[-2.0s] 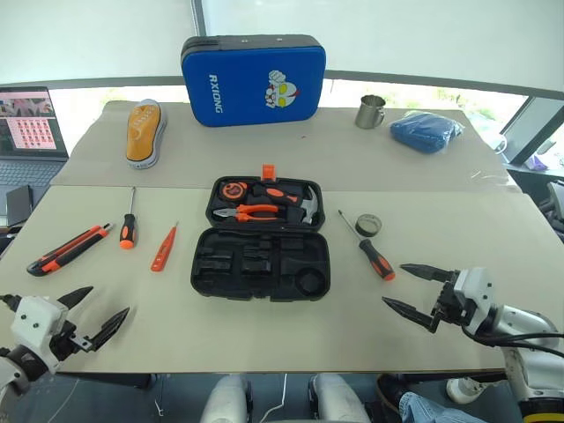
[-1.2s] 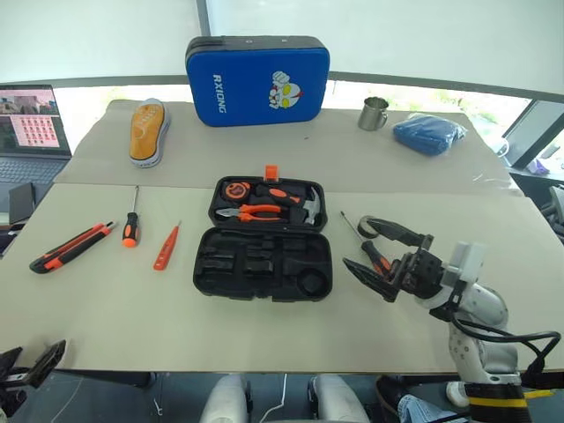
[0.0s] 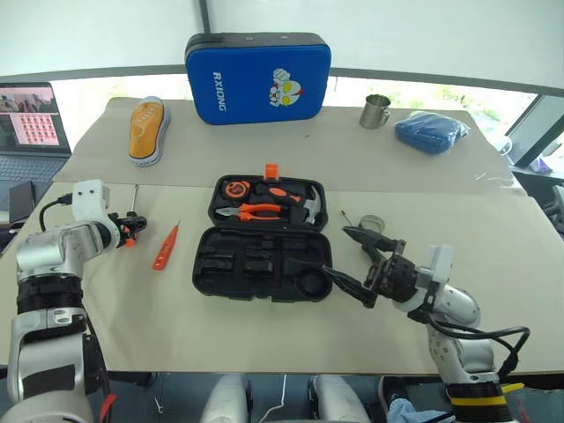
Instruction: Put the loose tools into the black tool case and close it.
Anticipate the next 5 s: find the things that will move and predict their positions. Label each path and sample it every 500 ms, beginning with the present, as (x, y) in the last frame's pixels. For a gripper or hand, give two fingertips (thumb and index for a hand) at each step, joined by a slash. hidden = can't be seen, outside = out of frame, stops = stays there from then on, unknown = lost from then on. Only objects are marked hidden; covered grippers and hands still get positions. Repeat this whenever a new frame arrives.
black and orange flathead screwdriver: (131, 224) (139, 214) (234, 228) (245, 238) (251, 237) (249, 236) (252, 237) (253, 239) (251, 240) (248, 241) (247, 241)
orange and black utility knife: hidden hidden (73, 244) (70, 246) (76, 241) (73, 244) (76, 242) (80, 244) (76, 249) (69, 253) (66, 254)
left gripper: (137, 217)/(146, 222) (141, 208)/(144, 218) (243, 228)/(238, 238) (250, 235)/(247, 245) (255, 235)/(246, 252) (262, 229)/(257, 236) (258, 231)/(259, 237) (262, 238)/(263, 243) (223, 256)/(228, 273) (169, 264)/(182, 302) (183, 255)/(197, 296)
right gripper: (342, 228)/(322, 266) (347, 228)/(327, 266) (375, 233)/(354, 275) (372, 234)/(350, 275) (367, 241)/(347, 281) (363, 244)/(343, 285) (365, 243)/(344, 282) (372, 242)/(350, 279) (401, 256)/(375, 287) (419, 265)/(391, 288) (391, 243)/(373, 259)

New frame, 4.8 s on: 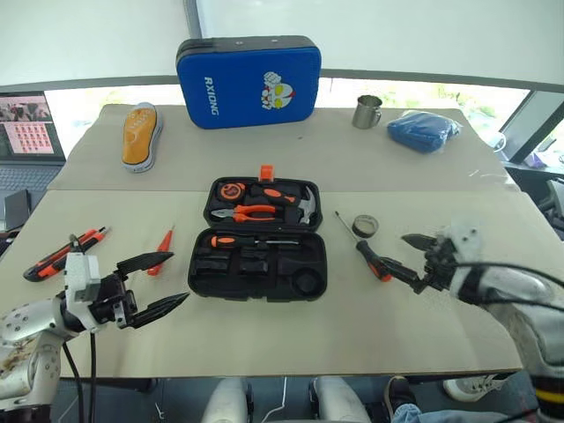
black and orange Phillips screwdriver: (368, 253) (368, 251) (352, 232) (319, 238) (286, 245) (279, 248) stops
left gripper: (175, 254)/(190, 293) (195, 256)/(208, 299) (190, 264)/(206, 305) (182, 267)/(201, 306) (174, 270)/(197, 307) (174, 271)/(197, 307) (175, 271)/(198, 307) (174, 269)/(197, 304) (173, 267)/(196, 302) (134, 274)/(165, 299) (63, 302)/(104, 307)
right gripper: (401, 237)/(377, 258) (377, 252)/(368, 260) (363, 234)/(355, 250) (329, 236)/(323, 251) (294, 238)/(292, 253) (287, 236)/(285, 255) (283, 234)/(282, 256) (272, 239)/(271, 256) (263, 246)/(262, 251) (275, 230)/(273, 243) (322, 232)/(314, 263)

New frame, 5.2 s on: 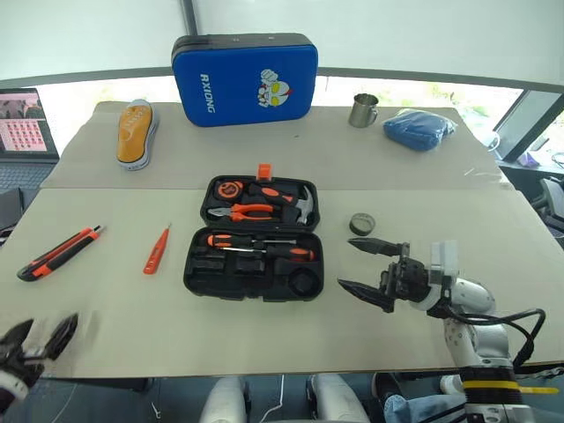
orange voltage tester pen: (157, 251) (157, 252) (162, 241) (233, 259) stops
left gripper: (34, 319)/(78, 313) (153, 262)/(166, 256) (159, 242)/(168, 246) (226, 251)/(223, 265) (225, 251)/(221, 268) (224, 250)/(219, 271) (226, 245)/(221, 274) (231, 229)/(233, 244) (234, 251)/(231, 257) (231, 260)/(231, 264) (227, 258)/(227, 263)
right gripper: (347, 241)/(337, 280) (334, 232)/(324, 277) (332, 229)/(322, 277) (340, 237)/(330, 278) (333, 237)/(322, 277) (325, 236)/(314, 276) (318, 238)/(306, 277) (319, 245)/(308, 280) (317, 243)/(305, 277) stops

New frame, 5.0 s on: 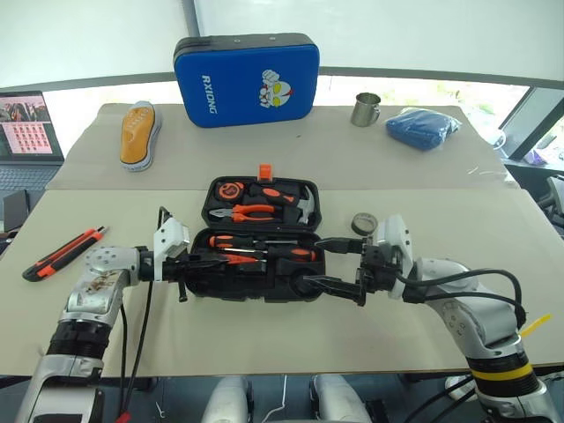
orange and black utility knife: (64, 254) (70, 252) (62, 255) (69, 250) (68, 254) (68, 258) (106, 259) (200, 257) (242, 274) stops
left gripper: (227, 258)/(227, 263) (206, 254)/(211, 260) (97, 274)/(132, 284) (6, 361)/(39, 335) (35, 314)/(57, 301) (64, 268)/(76, 267) (113, 250)/(118, 259) (205, 249)/(203, 270) (242, 265)/(238, 286) (247, 263)/(242, 283) (251, 250)/(247, 274)
right gripper: (314, 243)/(302, 278) (314, 244)/(304, 280) (323, 232)/(312, 275) (320, 238)/(310, 284) (324, 232)/(311, 277) (328, 227)/(312, 271) (336, 227)/(322, 273) (351, 238)/(342, 287) (353, 261)/(344, 310) stops

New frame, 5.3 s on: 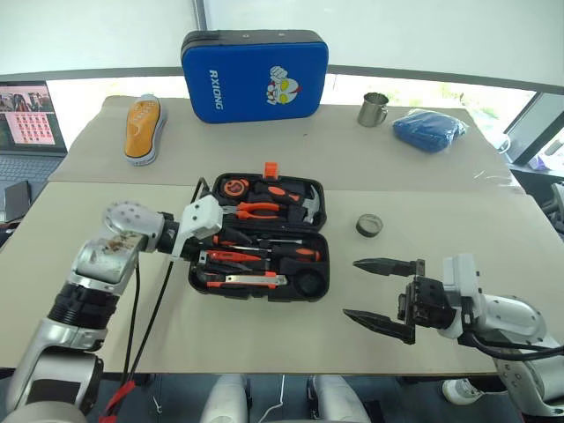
orange and black utility knife: (242, 280) (245, 280) (246, 281) (245, 283) (241, 283) (236, 284) (239, 284) (240, 284) (241, 284) (243, 284) (249, 290)
black tape roll: (369, 226) (371, 227) (370, 229) (369, 229) (365, 227) (359, 224) (365, 227) (348, 246) (317, 275) (310, 284) (317, 292)
left gripper: (253, 241)/(249, 269) (264, 257)/(261, 268) (267, 267)/(265, 273) (264, 265)/(262, 272) (219, 256)/(222, 278) (177, 250)/(187, 284) (178, 251)/(189, 288) (182, 262)/(189, 303) (186, 280)/(189, 327) (173, 260)/(185, 295) (176, 232)/(194, 249)
right gripper: (352, 263)/(342, 310) (352, 263)/(341, 309) (351, 259)/(339, 305) (361, 250)/(346, 292) (397, 253)/(375, 285) (405, 236)/(383, 262) (374, 229)/(366, 243) (345, 244)/(340, 256) (316, 275)/(310, 290) (307, 274)/(311, 301) (324, 245)/(329, 273)
human hand: outside outside outside (19, 204)/(39, 203) (17, 205)/(35, 205) (9, 207)/(25, 209) (11, 202)/(28, 202) (14, 201)/(31, 201) (15, 202)/(33, 202) (19, 199)/(37, 198) (21, 195)/(40, 194)

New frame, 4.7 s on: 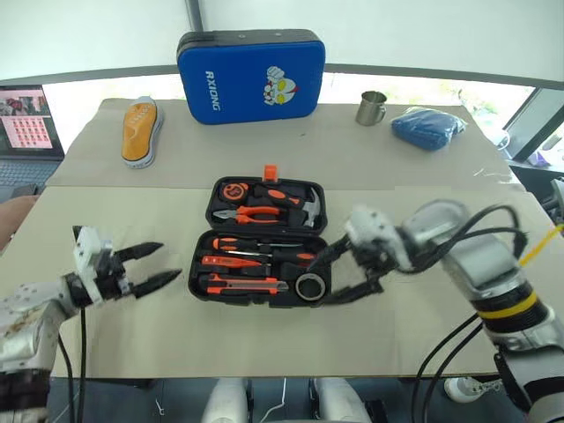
black tool case: (263, 243) (272, 251) (283, 261) (293, 272) (290, 271) (291, 271) (288, 252) (288, 244) (273, 281) (281, 282) (279, 279)
black and orange flathead screwdriver: (248, 244) (258, 253) (268, 263) (277, 273) (273, 272) (274, 272) (273, 259) (273, 249) hidden hidden hidden
black and orange Phillips screwdriver: (285, 256) (294, 265) (305, 276) (314, 286) (311, 285) (312, 285) (308, 271) (306, 259) hidden hidden hidden
orange voltage tester pen: (232, 262) (240, 271) (250, 283) (259, 295) (257, 294) (257, 294) (257, 279) (257, 268) hidden hidden hidden
orange and black utility knife: (244, 285) (254, 296) (265, 309) (274, 322) (273, 321) (273, 321) (270, 304) (269, 293) (256, 310) hidden hidden
black tape roll: (310, 286) (322, 297) (336, 310) (349, 322) (346, 319) (347, 319) (342, 304) (339, 289) (323, 309) hidden hidden
left gripper: (164, 244)/(182, 271) (189, 237)/(203, 251) (223, 247)/(225, 255) (222, 249)/(228, 258) (202, 236)/(217, 248) (226, 235)/(228, 241) (226, 218)/(226, 224) (217, 222)/(217, 230) (195, 252)/(197, 263) (196, 237)/(201, 246) (220, 246)/(220, 253)
right gripper: (306, 269)/(316, 304) (328, 247)/(332, 269) (340, 251)/(340, 259) (363, 252)/(357, 264) (371, 237)/(359, 254) (347, 236)/(343, 244) (345, 222)/(343, 228) (357, 220)/(354, 228) (376, 266)/(369, 288) (371, 303)/(365, 322) (325, 317)/(323, 323)
human hand: (19, 197)/(38, 197) (21, 194)/(40, 194) (21, 192)/(40, 193) (20, 194)/(38, 195) (16, 196)/(34, 197) (17, 194)/(34, 194) (15, 194)/(32, 195) (14, 195)/(31, 196) (13, 206)/(29, 205) (22, 198)/(41, 197) (14, 198)/(32, 198)

